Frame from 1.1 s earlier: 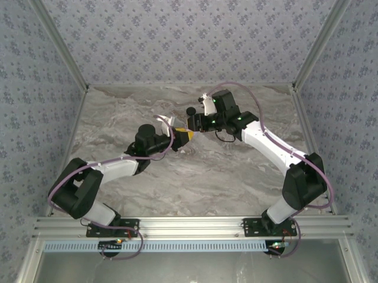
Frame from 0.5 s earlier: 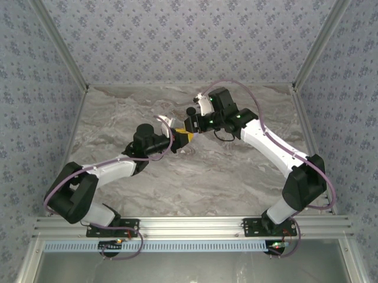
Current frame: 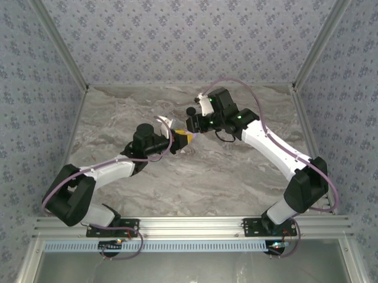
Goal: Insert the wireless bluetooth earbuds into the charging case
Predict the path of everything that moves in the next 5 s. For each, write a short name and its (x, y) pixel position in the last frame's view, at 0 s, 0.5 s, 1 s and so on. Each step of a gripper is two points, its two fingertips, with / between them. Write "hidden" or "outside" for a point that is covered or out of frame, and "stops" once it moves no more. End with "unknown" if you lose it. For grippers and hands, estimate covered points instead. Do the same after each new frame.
robot's left gripper: (189, 134)/(191, 135) (187, 132)/(189, 134) (188, 132)/(190, 133) (189, 132)/(191, 133) (188, 131)/(190, 133) (187, 129)/(189, 130) (187, 130)/(189, 130) (190, 135)/(192, 134) (191, 137)/(194, 136) (187, 139)/(195, 136) (173, 133)/(183, 131)
robot's right gripper: (187, 125)/(195, 123) (201, 121)/(206, 121) (199, 124)/(201, 124) (194, 122)/(195, 123) (193, 121)/(194, 121) (203, 125)/(205, 125) (211, 127)/(213, 127) (212, 129)/(214, 129) (212, 129)/(215, 129) (213, 128)/(215, 129) (222, 129)/(228, 129)

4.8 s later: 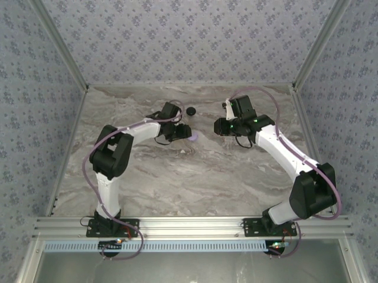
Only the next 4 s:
robot's left gripper: (180, 137)/(189, 135) (161, 130)/(172, 129) (134, 131)/(146, 131) (115, 132)/(130, 132) (109, 132)/(128, 131) (108, 127)/(127, 126) (109, 122)/(127, 122) (106, 125)/(125, 124) (111, 137)/(130, 136)
robot's right gripper: (216, 128)/(221, 128) (235, 131)/(242, 131) (254, 135)/(264, 135) (262, 136)/(274, 138) (262, 133)/(274, 135) (260, 130)/(271, 132) (259, 133)/(270, 134) (254, 134)/(266, 135) (253, 134)/(267, 134)

